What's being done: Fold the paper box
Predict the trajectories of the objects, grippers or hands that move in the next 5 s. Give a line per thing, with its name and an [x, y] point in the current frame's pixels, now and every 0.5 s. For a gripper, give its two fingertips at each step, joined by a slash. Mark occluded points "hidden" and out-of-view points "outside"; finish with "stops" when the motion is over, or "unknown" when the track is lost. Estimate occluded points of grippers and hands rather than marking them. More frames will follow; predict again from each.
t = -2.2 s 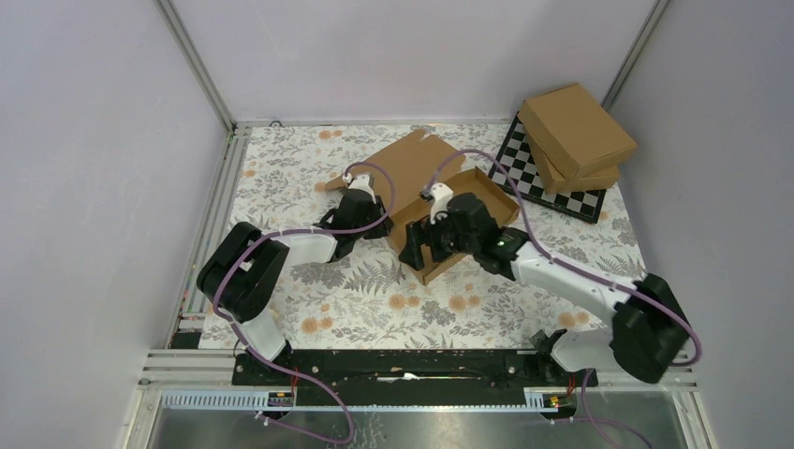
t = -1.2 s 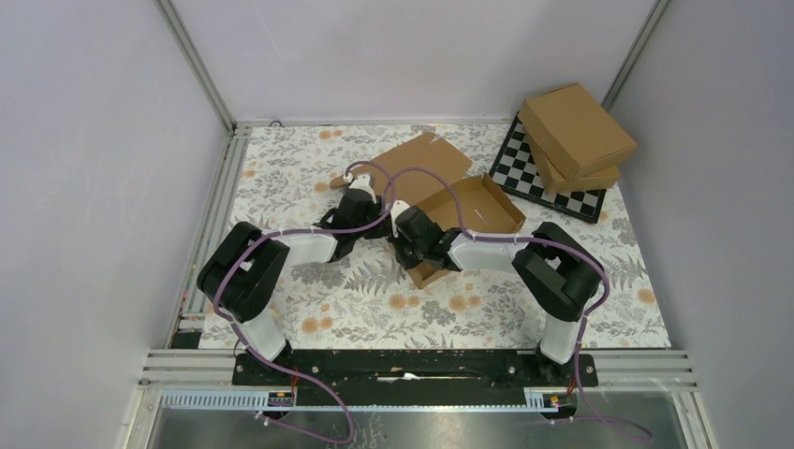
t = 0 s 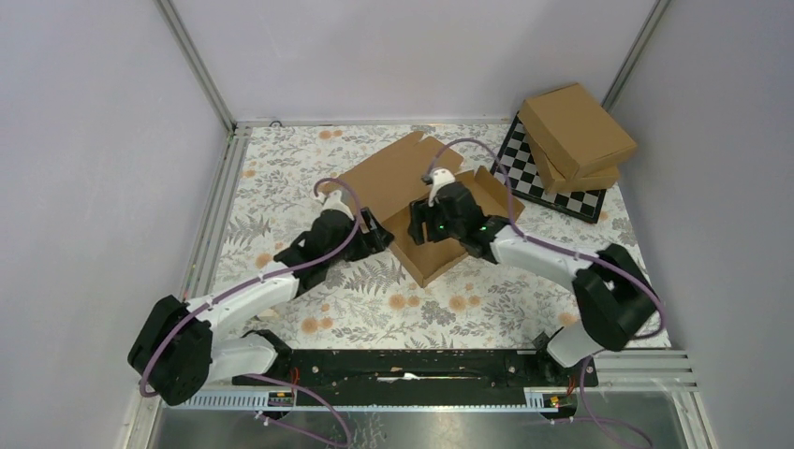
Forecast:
open cardboard box with lid: [426, 203] [422, 202] [420, 204] [414, 213] [411, 218] [409, 222] [406, 224] [409, 217] [412, 210] [413, 217] [416, 225]
robot's left gripper: [370, 244]/[392, 236] [393, 256]/[413, 242] [396, 251]/[396, 251] [357, 242]/[357, 242] [336, 246]/[361, 245] [344, 245]/[349, 245] [344, 248]/[344, 248] [342, 248]/[342, 248] [345, 242]/[345, 242] [345, 250]/[345, 250] [348, 254]/[348, 254]
robot's right gripper: [409, 230]/[431, 223] [441, 219]/[470, 213] [455, 233]/[484, 227] [454, 243]/[484, 237] [473, 238]/[507, 242] [484, 250]/[515, 261] [473, 251]/[502, 259] [482, 237]/[513, 246] [490, 228]/[521, 238] [487, 221]/[518, 232] [487, 210]/[517, 223]

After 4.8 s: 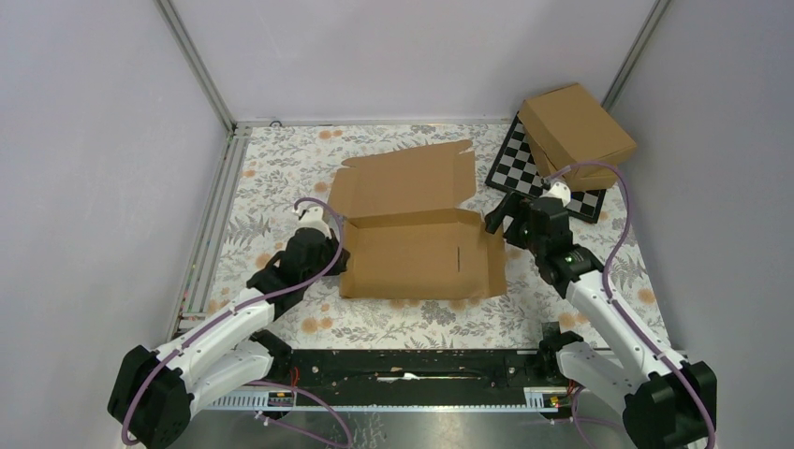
open cardboard box with lid: [414, 222] [419, 228] [421, 233] [420, 234] [411, 226] [401, 217] [398, 216] [402, 216] [408, 217] stops
robot's right gripper: [488, 216]/[518, 228] [479, 207]/[507, 219] [466, 229]/[492, 236] [461, 240]/[488, 247] [475, 245]/[504, 254] [475, 265]/[504, 274] [480, 266]/[510, 275] [460, 255]/[488, 264] [456, 251]/[485, 257] [485, 237]/[517, 245] [473, 232]/[498, 240]

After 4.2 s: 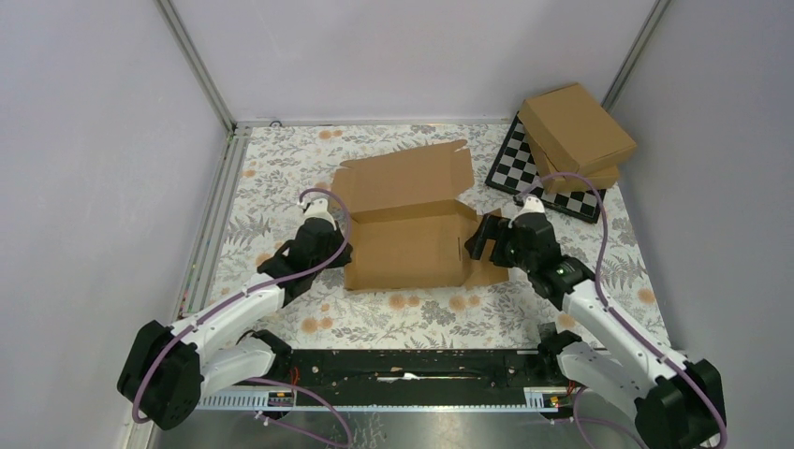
robot's right gripper: [467, 243]/[498, 248] [483, 233]/[512, 243] [483, 235]/[488, 237] [471, 239]/[475, 239] [454, 241]/[468, 241] [438, 250]/[459, 249] [449, 238]/[473, 240] [500, 227]/[521, 243] [490, 222]/[495, 237] [483, 215]/[483, 223] [475, 219]/[476, 226]

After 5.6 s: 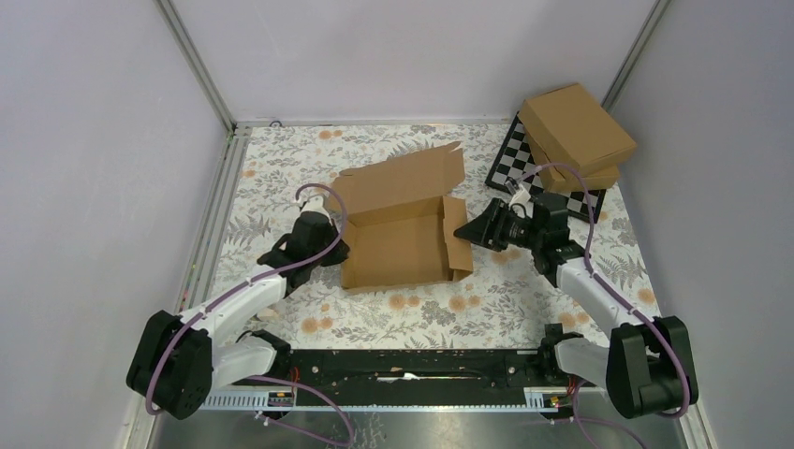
robot's left gripper: [346, 247]/[346, 247] [343, 252]/[343, 252] [345, 251]/[345, 251] [345, 251]/[345, 251] [348, 251]/[348, 251] [351, 248]/[352, 248] [350, 249]/[350, 249] [347, 251]/[348, 250] [344, 251]/[354, 249] [327, 238]/[359, 229] [323, 199]/[348, 183]
robot's right gripper: [454, 232]/[463, 236] [443, 249]/[456, 251] [435, 255]/[452, 254] [442, 258]/[460, 256] [449, 255]/[464, 252] [459, 248]/[462, 247] [453, 243]/[466, 241] [448, 241]/[461, 238] [453, 237]/[454, 237] [438, 230]/[471, 225] [449, 172]/[479, 178]

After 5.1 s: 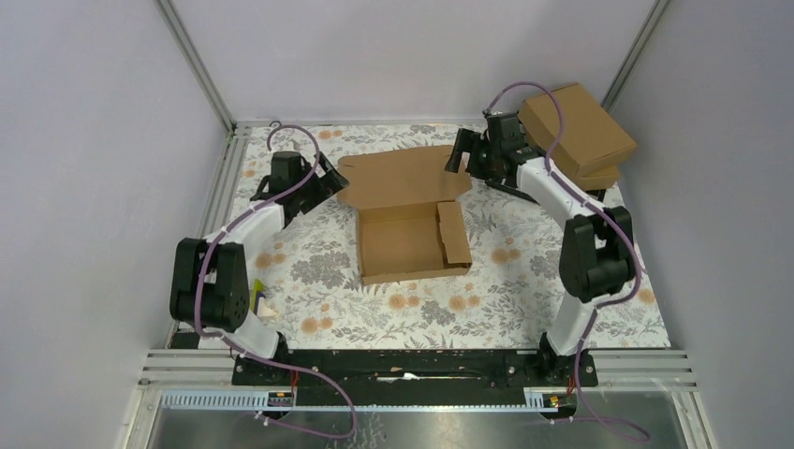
open cardboard box with lid: [407, 213] [413, 213] [413, 213] [411, 213] [404, 209] [402, 204] [406, 194] [402, 196] [404, 212] [407, 222] [401, 210]
robot's left gripper: [323, 198]/[346, 182] [337, 202]/[353, 185] [347, 218]/[369, 209] [342, 248]/[363, 243] [350, 247]/[350, 247] [346, 245]/[346, 245] [349, 237]/[349, 237] [348, 241]/[348, 241] [348, 246]/[348, 246] [349, 254]/[349, 254] [350, 255]/[350, 255]
robot's right gripper: [448, 168]/[477, 175] [461, 186]/[489, 196] [479, 217]/[506, 229] [488, 234]/[515, 244] [491, 238]/[518, 250] [501, 233]/[525, 251] [484, 200]/[491, 211] [477, 206]/[479, 211] [453, 218]/[460, 223] [455, 225]/[475, 232] [506, 225]/[528, 240]

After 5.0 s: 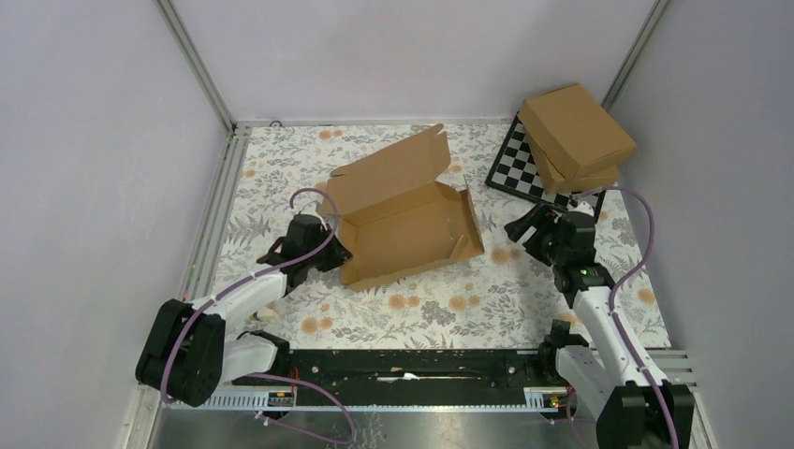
open cardboard box with lid: [401, 210] [407, 201] [405, 201] [400, 208] [393, 216] [391, 227] [394, 226] [397, 220] stops
robot's right gripper: [505, 225]/[527, 240] [479, 212]/[483, 220] [472, 215]/[475, 219] [456, 219]/[461, 222] [440, 233]/[449, 236] [430, 253]/[446, 253] [447, 255]/[448, 255] [456, 242]/[457, 242] [456, 238]/[458, 238] [455, 240]/[466, 239] [452, 241]/[469, 239]

